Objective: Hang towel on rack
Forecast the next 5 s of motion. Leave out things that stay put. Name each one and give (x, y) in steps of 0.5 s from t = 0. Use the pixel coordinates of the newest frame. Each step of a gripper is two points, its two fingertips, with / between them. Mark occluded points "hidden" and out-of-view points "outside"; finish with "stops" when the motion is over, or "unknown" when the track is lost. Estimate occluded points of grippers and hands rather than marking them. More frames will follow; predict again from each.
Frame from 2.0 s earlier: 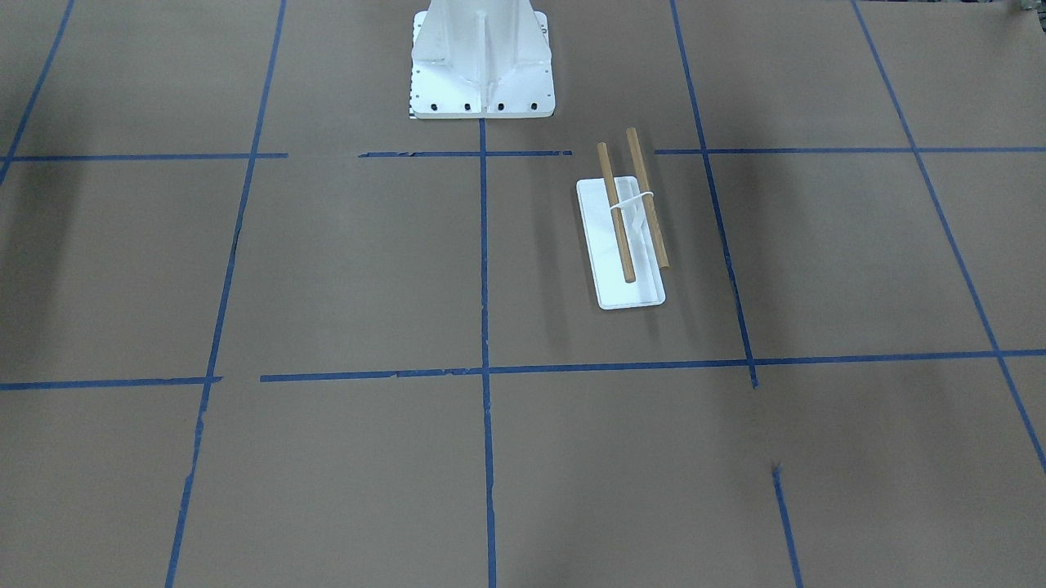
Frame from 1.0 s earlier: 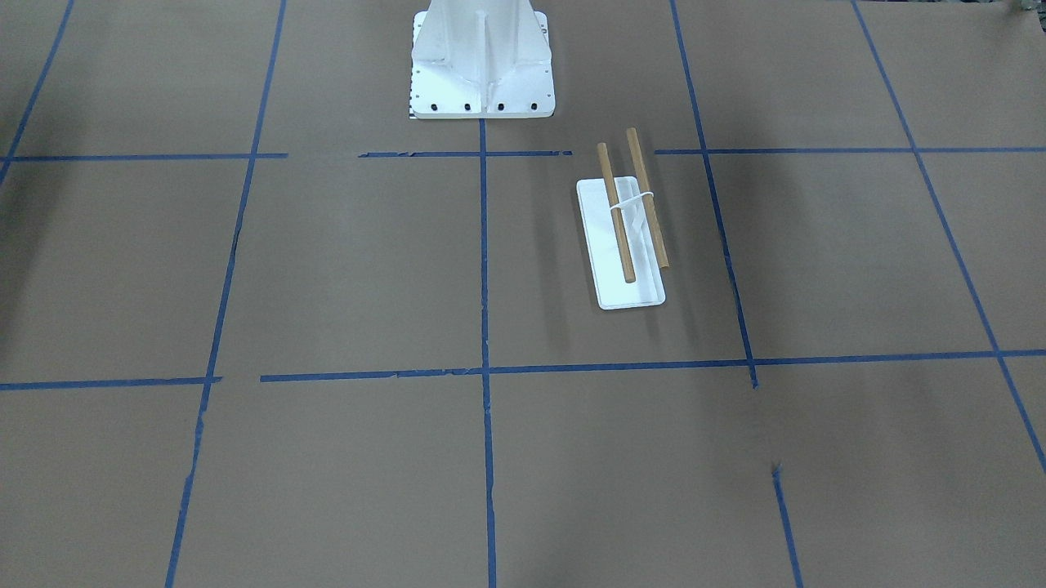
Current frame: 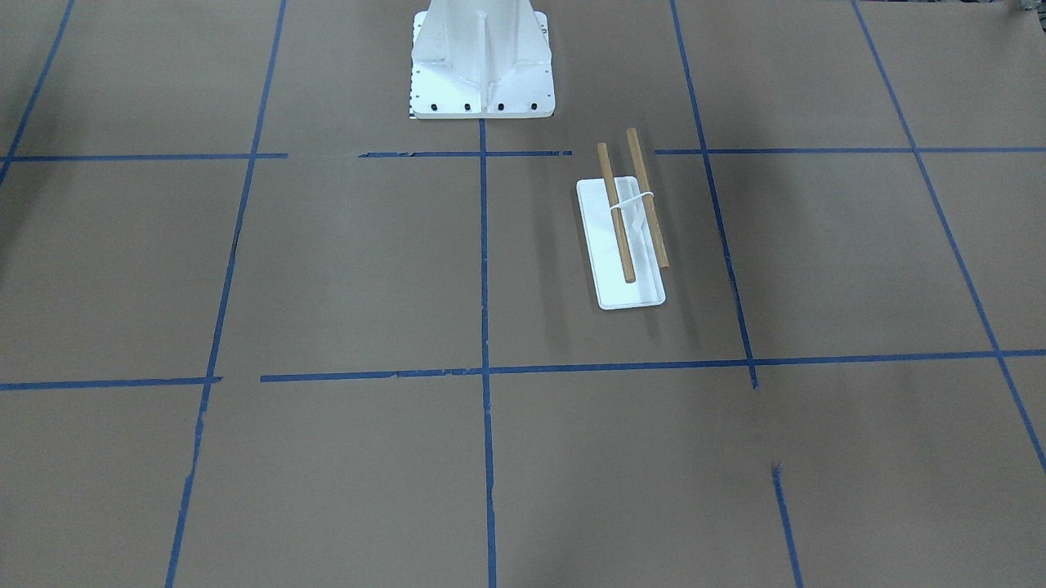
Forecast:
robot's left gripper: outside outside outside outside outside outside outside outside outside (1000, 291)/(944, 280) (780, 266)/(742, 251)
robot's right gripper: outside outside outside outside outside outside outside outside outside (119, 327)/(111, 330) (339, 234)/(333, 238)

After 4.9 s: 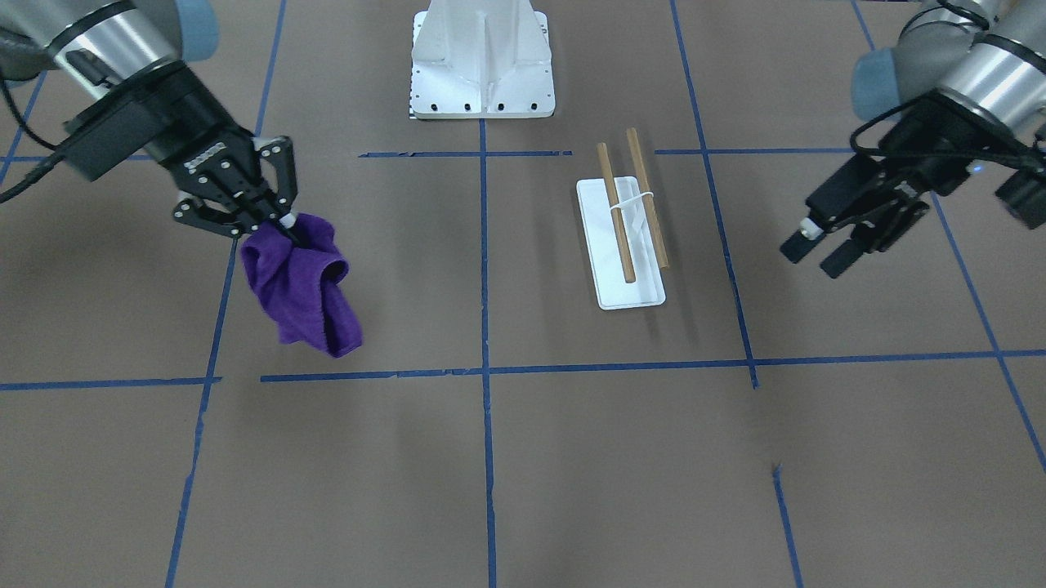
purple towel: (301, 284) (398, 230) (487, 180) (490, 179) (493, 178) (492, 176) (486, 207) (491, 219) (501, 219) (507, 201) (512, 179)
robot's left gripper: (824, 274)/(785, 259) (646, 238)/(605, 223) (577, 203)/(538, 189) (532, 191)/(493, 180) (517, 189)/(484, 180) (497, 186)/(495, 186) (494, 180)/(493, 179) (493, 178)/(492, 178) (493, 175)/(492, 174) (488, 169)/(487, 168) (488, 161)/(486, 161)
robot's right gripper: (305, 249)/(299, 252) (450, 168)/(445, 173) (478, 148)/(473, 153) (481, 146)/(476, 151) (481, 145)/(476, 150) (481, 143)/(476, 148) (485, 125)/(464, 146) (444, 109)/(387, 159) (318, 129)/(257, 169) (186, 172)/(111, 201) (88, 210)/(1, 227)

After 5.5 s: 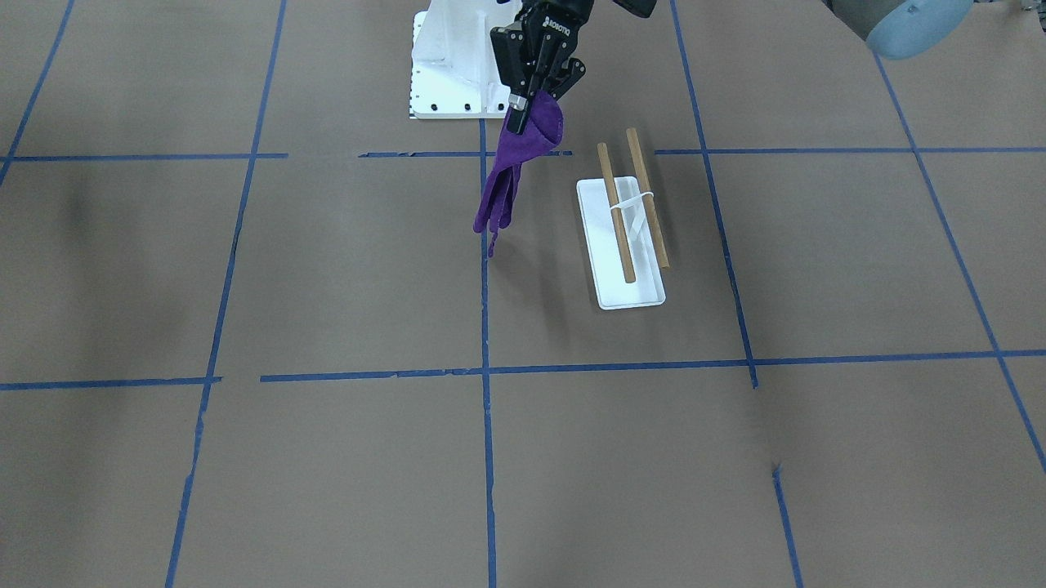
purple towel: (517, 158) (603, 167) (642, 183) (650, 192) (646, 198) (621, 203) stops
robot's left gripper: (518, 136)/(516, 136) (608, 143)/(607, 143) (685, 169)/(683, 170) (714, 189)/(713, 189) (728, 197)/(710, 203) (771, 191)/(715, 207) (766, 179)/(708, 190) (879, 207)/(812, 210) outside/(1022, 257) outside outside

